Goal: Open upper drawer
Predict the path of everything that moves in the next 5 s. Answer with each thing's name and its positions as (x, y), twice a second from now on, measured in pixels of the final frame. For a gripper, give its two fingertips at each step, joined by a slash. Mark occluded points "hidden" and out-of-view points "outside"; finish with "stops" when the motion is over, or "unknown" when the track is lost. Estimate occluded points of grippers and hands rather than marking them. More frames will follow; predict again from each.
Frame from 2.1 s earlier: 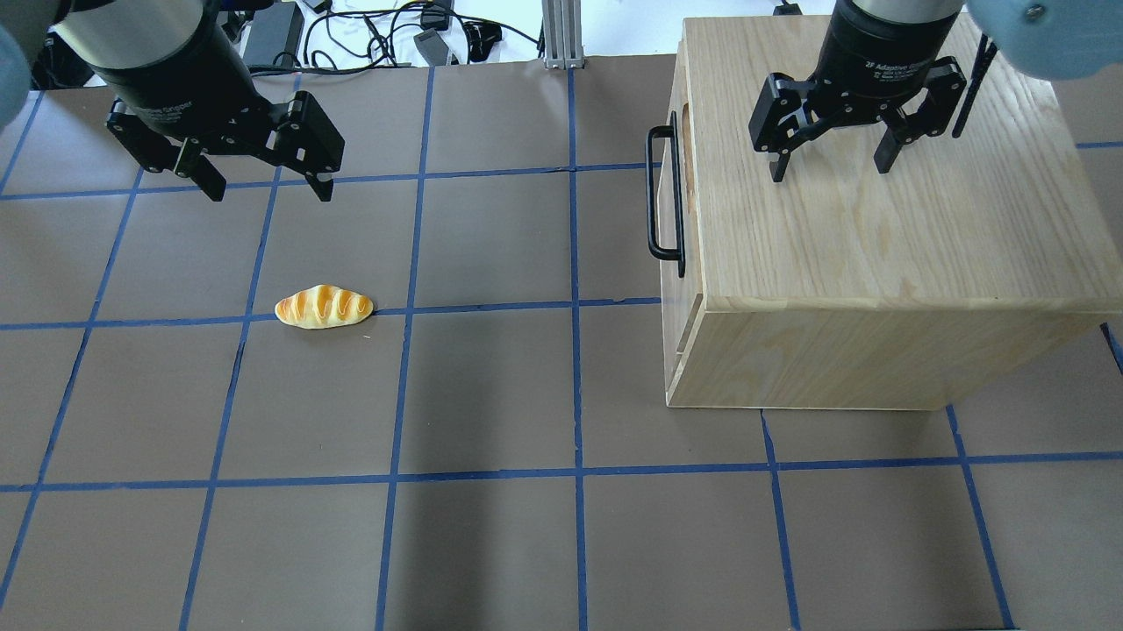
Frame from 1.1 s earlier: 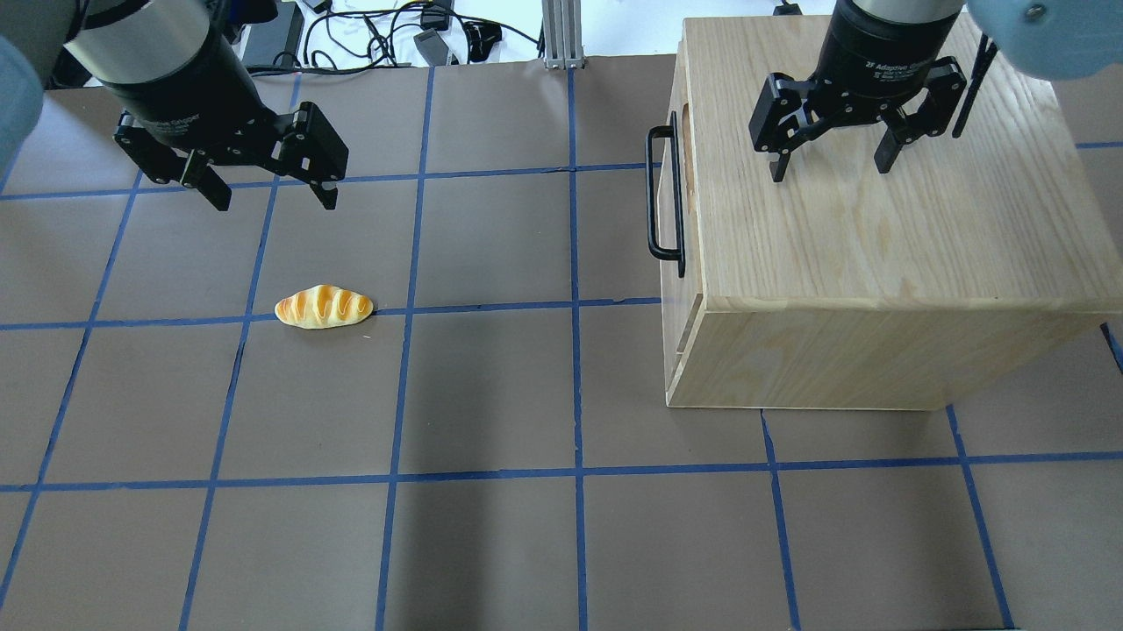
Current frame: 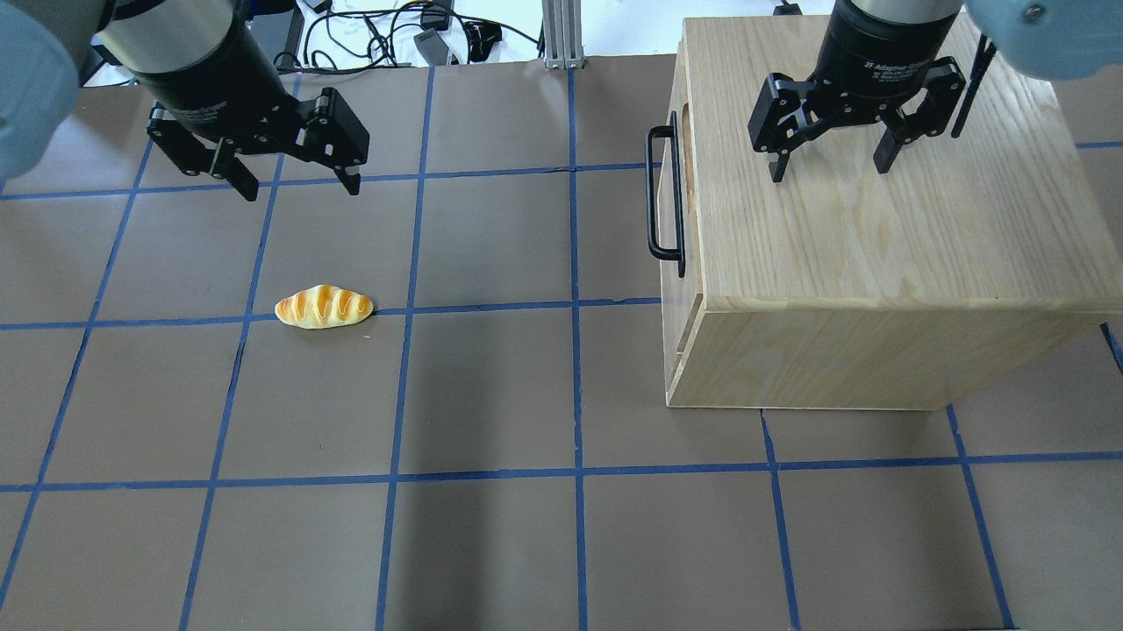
wooden drawer with black handle: (793, 207) (793, 207) (793, 207) (793, 207) (793, 207) (793, 207) (793, 207) (791, 207) (787, 207) (774, 206) (758, 205)
robot's left gripper: (266, 192)/(359, 185) (428, 164)/(502, 129) (542, 175)/(611, 142) (576, 191)/(645, 160) (594, 195)/(663, 166) (594, 203)/(662, 175) (593, 204)/(661, 176) (591, 205)/(660, 178) (583, 205)/(652, 182) (562, 207)/(631, 194) (545, 206)/(614, 201)

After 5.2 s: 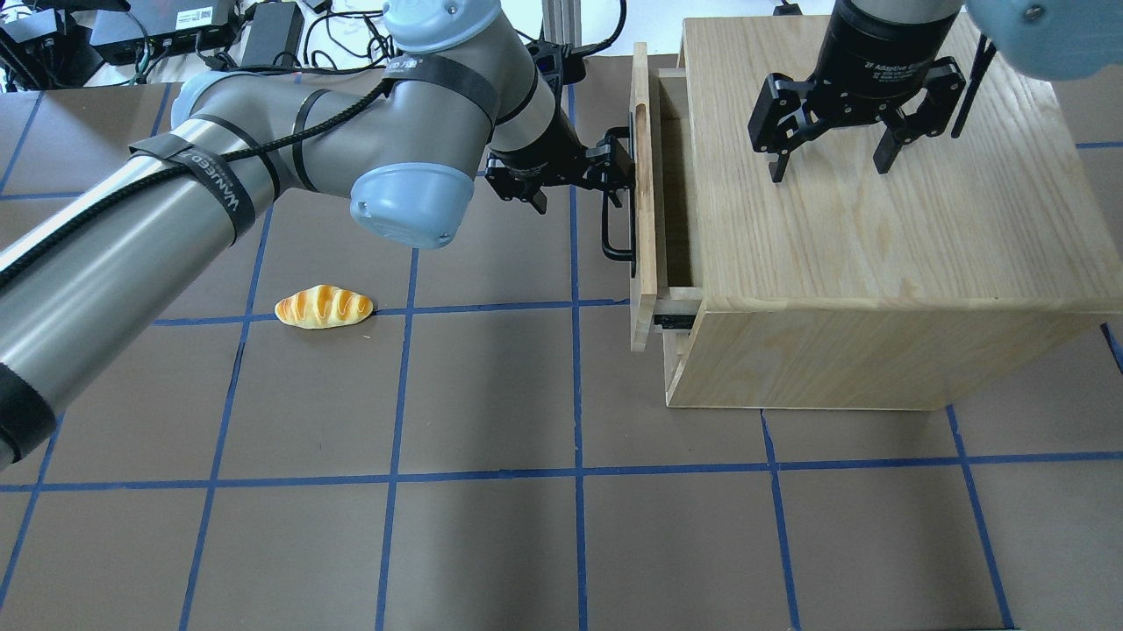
wooden drawer with black handle: (751, 205) (703, 198) (683, 193) (678, 193) (677, 196) (670, 193) (641, 192) (616, 191) (605, 194) stops
robot's left gripper: (531, 200)/(601, 198) (491, 188)/(560, 187) (477, 182)/(547, 182) (473, 182)/(543, 181) (474, 186)/(543, 186) (470, 184)/(539, 184) (435, 179)/(504, 179) (409, 178)/(478, 179) (403, 184)/(472, 184) (399, 197)/(467, 196) (397, 193)/(466, 192)

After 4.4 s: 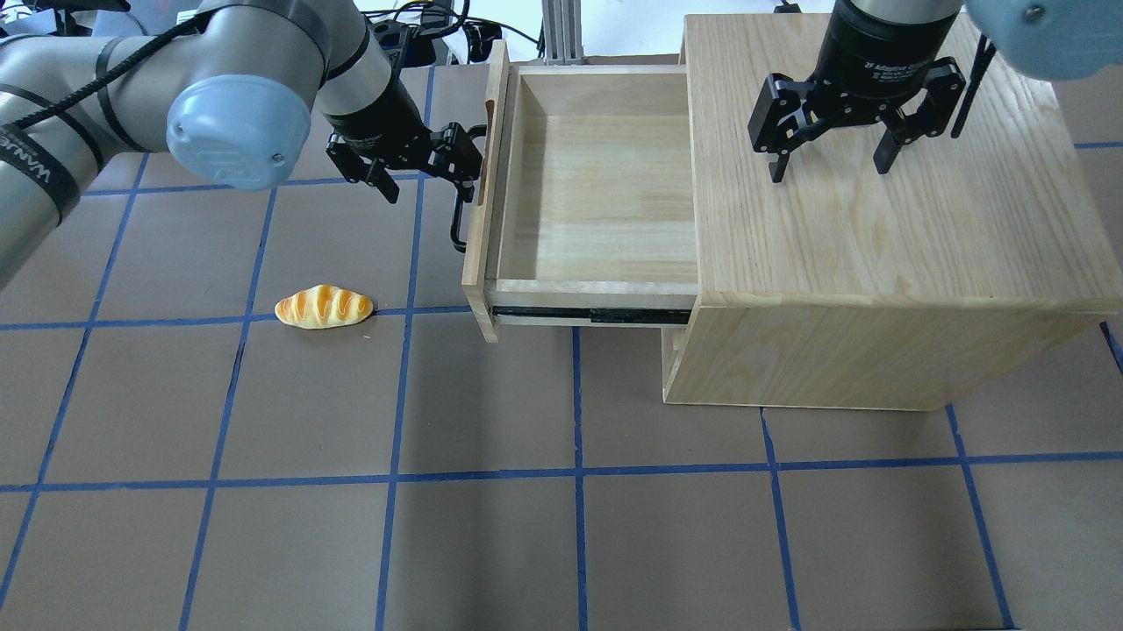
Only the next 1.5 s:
robot's left gripper: (399, 196)/(468, 196) (397, 195)/(466, 194) (383, 194)/(454, 191) (299, 200)/(379, 200)

